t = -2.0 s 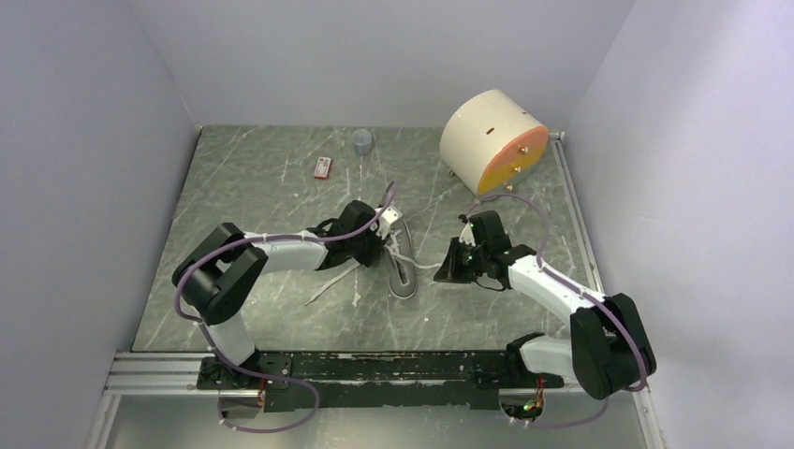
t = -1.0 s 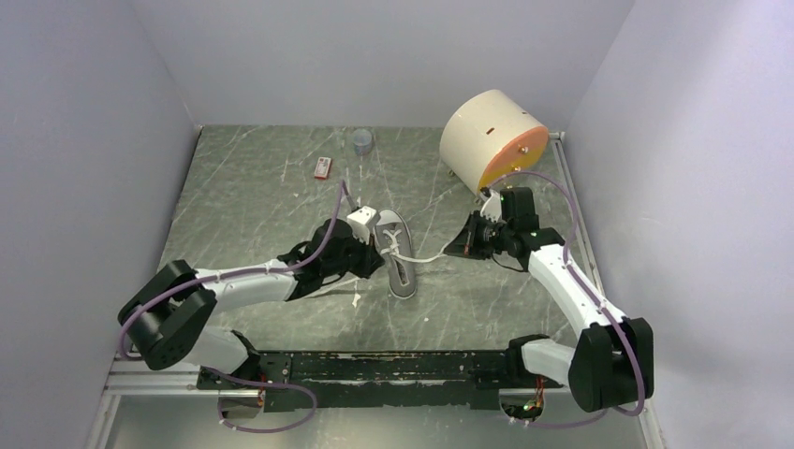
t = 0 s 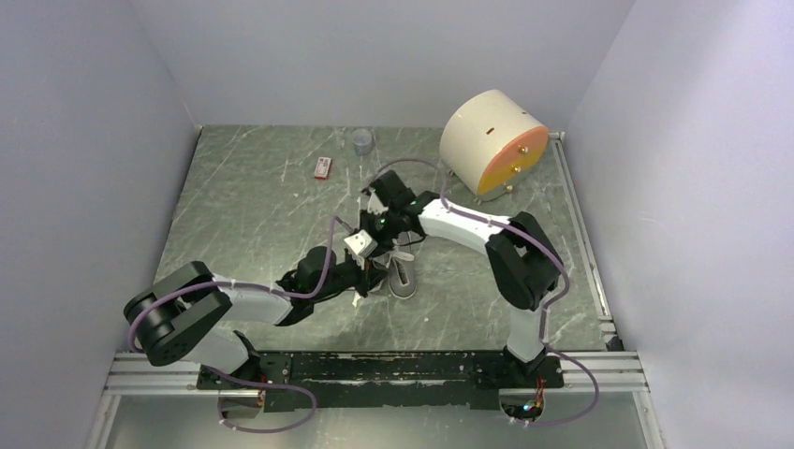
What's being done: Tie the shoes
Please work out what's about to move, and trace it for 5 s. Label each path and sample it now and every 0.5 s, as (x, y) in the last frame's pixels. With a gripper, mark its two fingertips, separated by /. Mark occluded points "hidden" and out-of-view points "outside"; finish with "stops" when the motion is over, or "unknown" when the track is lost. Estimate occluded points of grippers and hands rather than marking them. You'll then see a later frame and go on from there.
robot's left gripper: (392, 271)/(392, 271) (391, 282)/(391, 282) (406, 267)/(406, 267) (402, 259)/(402, 259) (406, 258)/(406, 258) (405, 258)/(405, 259) (405, 258)/(405, 258) (404, 257)/(404, 257) (400, 254)/(400, 254) stops
robot's right gripper: (353, 260)/(354, 260) (357, 276)/(363, 276) (398, 249)/(417, 247) (399, 279)/(414, 273) (366, 302)/(371, 284) (354, 286)/(350, 267) (365, 277)/(357, 260) (356, 268)/(356, 267) (357, 286)/(357, 285) (383, 271)/(383, 271) (431, 268)/(431, 268)

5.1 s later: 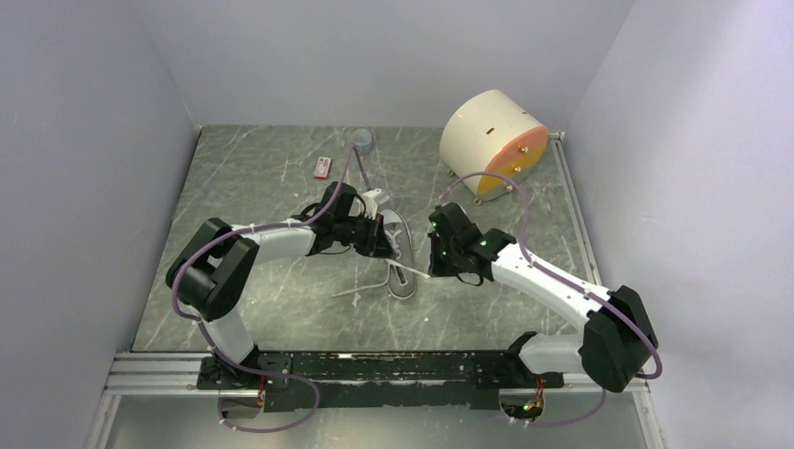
robot's right gripper: (431, 270)/(432, 270) (409, 263)/(418, 259) (396, 270)/(402, 264) (399, 264)/(400, 263) (402, 266)/(403, 266) (401, 265)/(401, 265) (398, 260)/(398, 260) (398, 258)/(398, 258) (397, 258)/(397, 258) (400, 252)/(407, 251) (398, 249)/(404, 248)

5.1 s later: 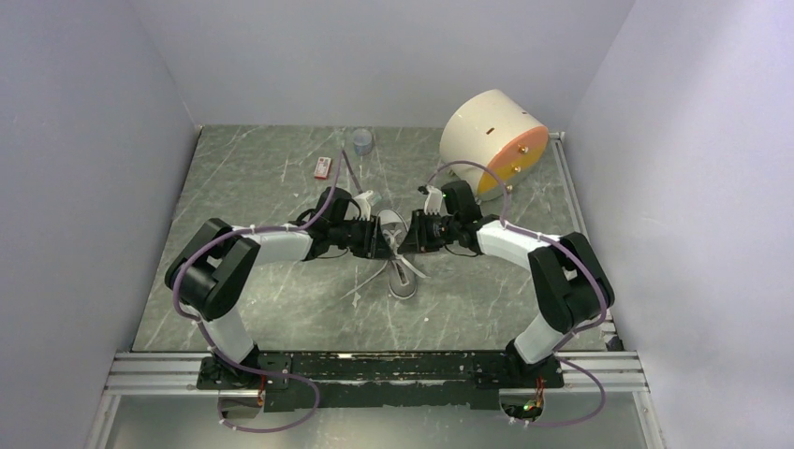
robot's left gripper: (389, 256)/(395, 257) (391, 254)/(396, 255) (394, 254)/(398, 254) (393, 255)/(397, 256) (393, 256)/(397, 256) (393, 256)/(397, 257) (390, 257)/(396, 258) (369, 244)/(386, 248) (388, 236)/(400, 239) (381, 253)/(382, 253) (373, 274)/(373, 274)
robot's right gripper: (398, 250)/(403, 250) (397, 249)/(397, 249) (386, 260)/(387, 260) (399, 247)/(408, 246) (404, 258)/(408, 258) (396, 253)/(400, 253) (395, 256)/(395, 256) (395, 254)/(395, 254) (394, 253)/(394, 253) (395, 249)/(395, 249) (395, 239)/(395, 239)

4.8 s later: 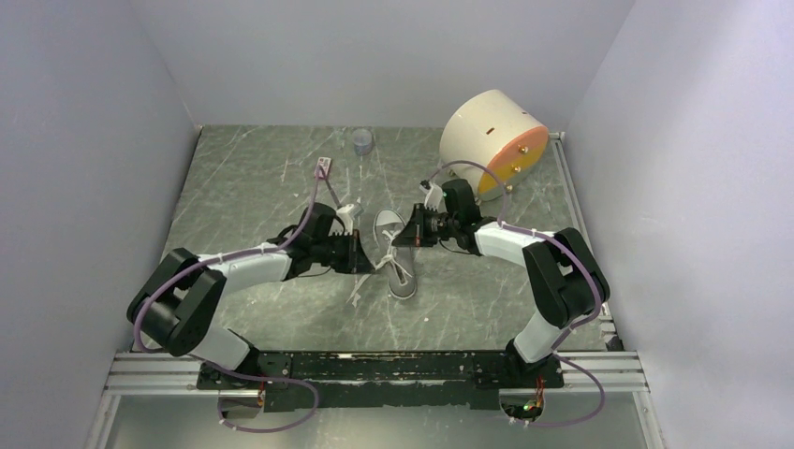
robot's left gripper: (374, 270)/(374, 270) (373, 274)/(373, 274) (387, 244)/(388, 244) (362, 250)/(381, 253) (370, 263)/(383, 265) (376, 265)/(384, 266) (377, 272)/(378, 273) (366, 291)/(366, 291) (363, 295)/(364, 296) (358, 296)/(364, 297) (357, 290)/(364, 291)
robot's right gripper: (394, 242)/(394, 242) (397, 239)/(397, 239) (396, 234)/(407, 234) (411, 239)/(423, 240) (410, 241)/(422, 241) (410, 241)/(421, 241) (407, 239)/(420, 240) (398, 238)/(410, 239) (397, 242)/(406, 233) (398, 249)/(399, 228) (398, 258)/(395, 239)

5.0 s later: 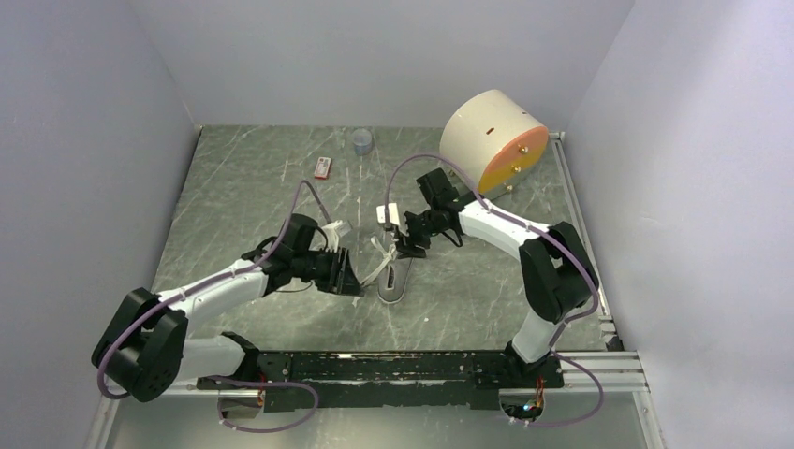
robot's left gripper: (356, 291)/(364, 293) (353, 298)/(361, 299) (353, 297)/(362, 298) (374, 263)/(386, 260) (385, 248)/(389, 247) (387, 246)/(387, 246) (381, 257)/(382, 257) (374, 262)/(374, 262) (372, 264)/(373, 264) (352, 264)/(375, 261) (352, 276)/(370, 279)
robot's right gripper: (397, 257)/(394, 238) (394, 256)/(390, 240) (390, 253)/(389, 249) (392, 250)/(392, 250) (394, 251)/(394, 251) (401, 249)/(401, 248) (413, 262)/(413, 262) (417, 255)/(418, 254) (426, 258)/(426, 258) (428, 249)/(444, 248) (426, 246)/(443, 243)

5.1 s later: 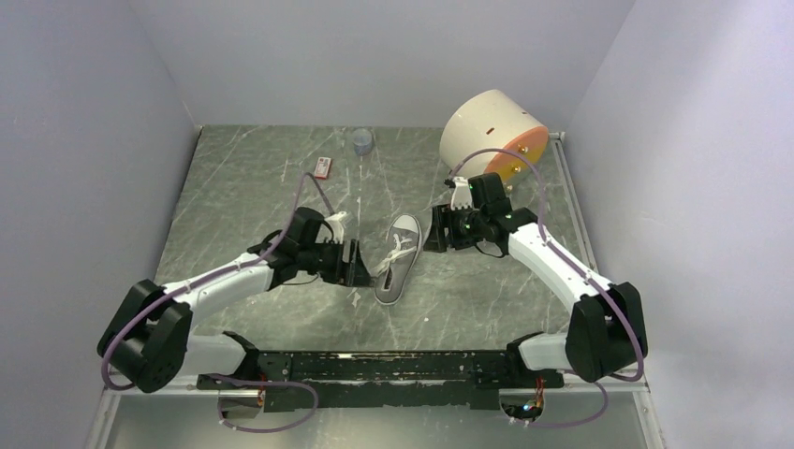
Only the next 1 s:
robot's left gripper: (357, 280)/(374, 283) (356, 167)/(382, 179) (270, 110)/(305, 124)
robot's right gripper: (425, 247)/(443, 244) (436, 184)/(470, 177) (528, 133)/(573, 135)

